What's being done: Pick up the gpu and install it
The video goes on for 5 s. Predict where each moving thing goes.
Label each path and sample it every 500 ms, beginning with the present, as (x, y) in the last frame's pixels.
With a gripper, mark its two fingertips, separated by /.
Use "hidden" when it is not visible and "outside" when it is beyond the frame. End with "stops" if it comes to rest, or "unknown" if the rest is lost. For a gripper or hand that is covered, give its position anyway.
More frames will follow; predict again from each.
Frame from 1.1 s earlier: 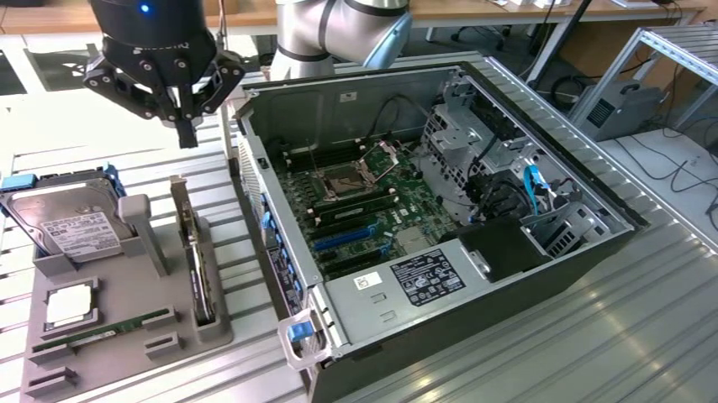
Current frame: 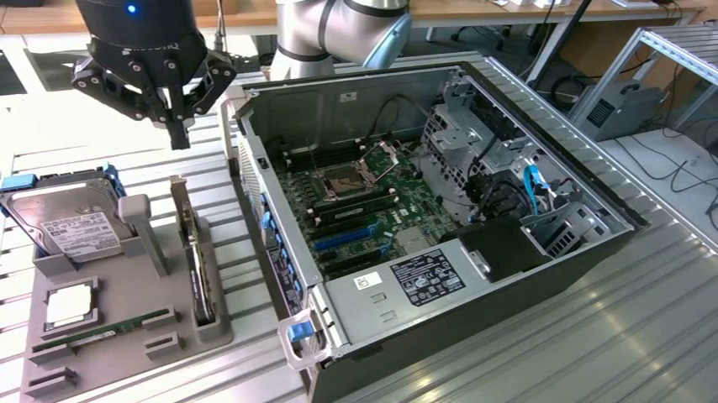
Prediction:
gripper: (182, 141)/(181, 141) (178, 142)/(178, 142) (174, 143)/(174, 143) (170, 143)/(170, 143) (168, 144)/(167, 144) (167, 144)/(167, 144) (168, 145)/(167, 145) (168, 148)/(168, 148) (169, 152)/(169, 152) (170, 155)/(169, 155) (170, 157)/(170, 157)

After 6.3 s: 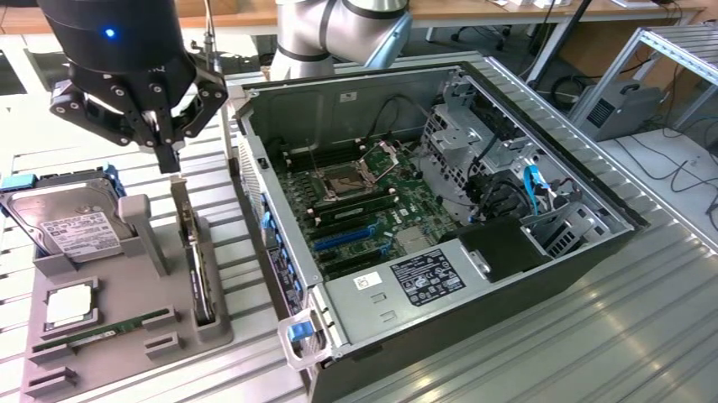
gripper: (172, 165)/(171, 165) (173, 168)/(172, 168) (173, 171)/(173, 171) (174, 174)/(173, 174) (175, 177)/(174, 177) (175, 181)/(175, 181) (180, 202)/(179, 202) (183, 201)/(176, 203) (202, 197)/(156, 205) stops

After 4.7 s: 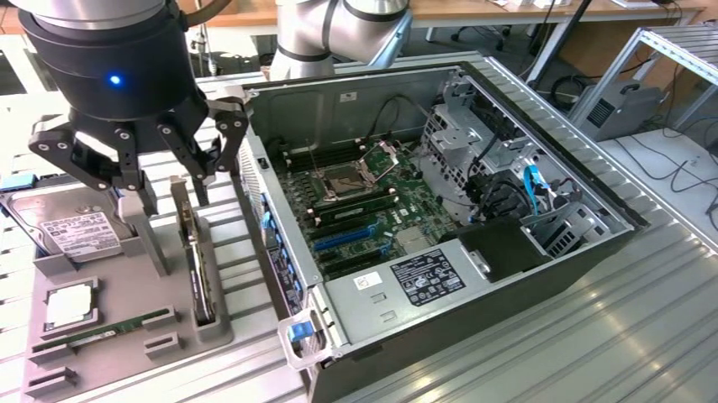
gripper: (202, 198)/(156, 206) (202, 199)/(156, 207) (203, 201)/(157, 209) (203, 202)/(158, 210) (204, 206)/(159, 214) (204, 207)/(160, 215) (204, 207)/(160, 216) (205, 208)/(160, 216) (206, 213)/(162, 221) (207, 218)/(165, 227) (208, 221)/(166, 230)

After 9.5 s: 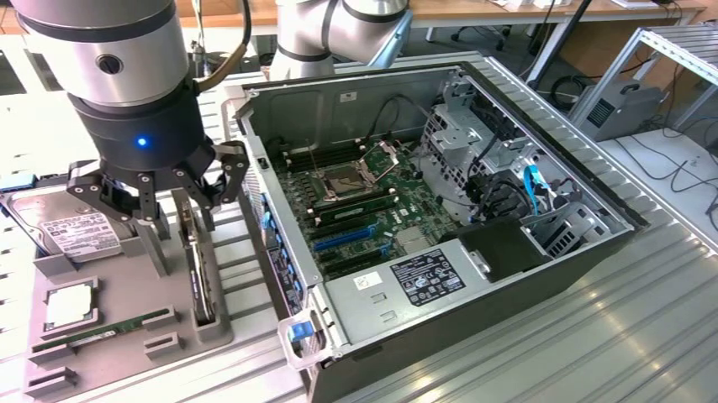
gripper: (209, 222)/(168, 230) (209, 224)/(169, 232) (210, 226)/(170, 234) (211, 231)/(172, 239) stops

